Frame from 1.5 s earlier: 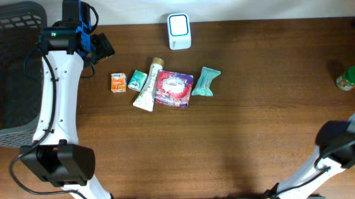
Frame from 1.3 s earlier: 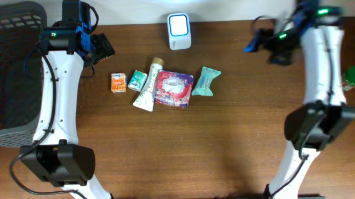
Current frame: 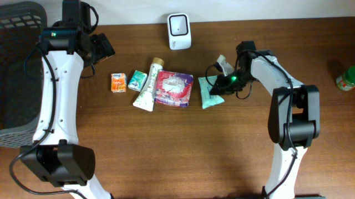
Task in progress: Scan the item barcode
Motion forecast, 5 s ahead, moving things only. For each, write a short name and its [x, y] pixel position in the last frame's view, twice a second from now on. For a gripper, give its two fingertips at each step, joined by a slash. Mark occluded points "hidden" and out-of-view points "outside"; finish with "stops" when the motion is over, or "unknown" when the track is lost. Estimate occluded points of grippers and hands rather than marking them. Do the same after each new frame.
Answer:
mint-green wipes packet: [210, 92] [223, 94] [224, 94] [224, 94] [225, 94] [220, 85] [204, 66] [189, 49] [189, 51] hidden [177, 25]
robot's right gripper: [212, 93]/[213, 93] [219, 84]/[240, 84] [222, 82]/[242, 87] [216, 81]/[237, 79] [210, 95]/[226, 90] [225, 94]/[234, 93] [194, 59]/[196, 61] [183, 47]/[183, 47] [185, 50]/[185, 50] [200, 23]/[205, 21] [178, 28]/[181, 25]

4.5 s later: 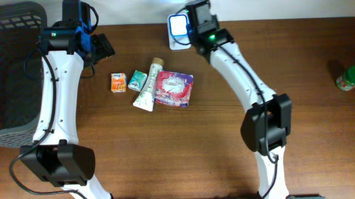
mint-green wipes packet: hidden [177, 25] [271, 51] [326, 70] [325, 75] hidden hidden [323, 76] stops
red and purple pack: [174, 88] [174, 88] [174, 88] [174, 88] [174, 88] [182, 87] [202, 83] [222, 79] [218, 88] [199, 91] [192, 85]
robot's right gripper: [200, 23]/[205, 21] [178, 28]/[181, 25] [297, 50]/[302, 50] [328, 68]/[334, 69] [308, 48]/[328, 53] [195, 76]/[216, 78] [183, 91]/[193, 97] [218, 75]/[218, 75] [191, 92]/[205, 89] [224, 73]/[246, 77] [202, 94]/[209, 98]

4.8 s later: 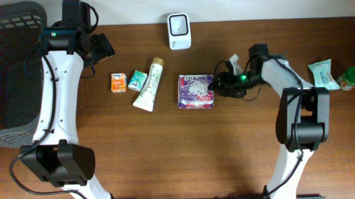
red and purple pack: [196, 91] [186, 76] [184, 34] [191, 62] [199, 89] [189, 65] [179, 41] [203, 21] [284, 59] [332, 103] [342, 126]
robot's right gripper: [209, 87]/[220, 93] [196, 77]/[196, 77] [195, 39]/[195, 39] [235, 76]/[237, 75] [200, 71]/[226, 64] [206, 92]/[214, 94] [195, 29]/[195, 29] [186, 35]/[186, 35] [311, 69]/[311, 70] outside [352, 80]/outside

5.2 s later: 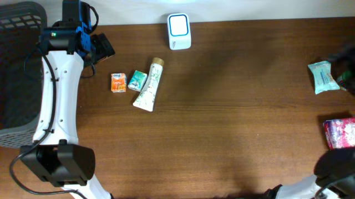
white tube with gold cap: [150, 86] [149, 86] [149, 86] [148, 86] [199, 97] [221, 107] [217, 107] [217, 107] [217, 107] [215, 107] [211, 108]
robot's right gripper: [323, 58]/[337, 79] [174, 60]/[190, 64] [150, 78]/[167, 84] [148, 83]/[154, 85] [201, 96]/[201, 96] [209, 104]/[218, 102] [209, 86]/[234, 87] [212, 98]/[237, 98] [207, 106]/[227, 108] [217, 106]/[218, 106] [211, 106]/[220, 104]

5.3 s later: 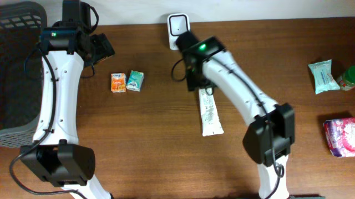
white tube with gold cap: [209, 109] [206, 106] [201, 89] [186, 60] [227, 78] [232, 90] [224, 96] [223, 98] [207, 75] [181, 37] [191, 44]
robot's right gripper: [196, 87]/[213, 85] [209, 107]/[221, 107] [202, 100]/[202, 100] [186, 63]/[186, 63] [237, 80]/[237, 80] [223, 103]/[229, 101] [225, 87]/[242, 87] [227, 97]/[238, 100] [213, 92]/[213, 92] [179, 29]/[179, 29] [182, 48]/[182, 48]

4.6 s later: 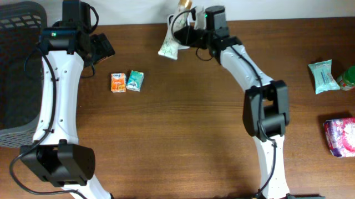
white tube with gold cap: [176, 29] [195, 48] [308, 82] [311, 84] stops
small teal tissue pack: [135, 81] [135, 81] [135, 81] [135, 81] [135, 82] [135, 83] [136, 85] [164, 67] [184, 51] [185, 47] hidden
robot's right gripper: [175, 36]/[176, 36] [200, 50]/[200, 50] [309, 82]/[309, 82] [297, 78]/[304, 81] [164, 53]/[180, 57] [131, 77]/[145, 81] [136, 83]/[138, 83] [176, 61]/[176, 61] [189, 50]/[189, 50] [186, 54]/[186, 54] [207, 29]/[208, 29]

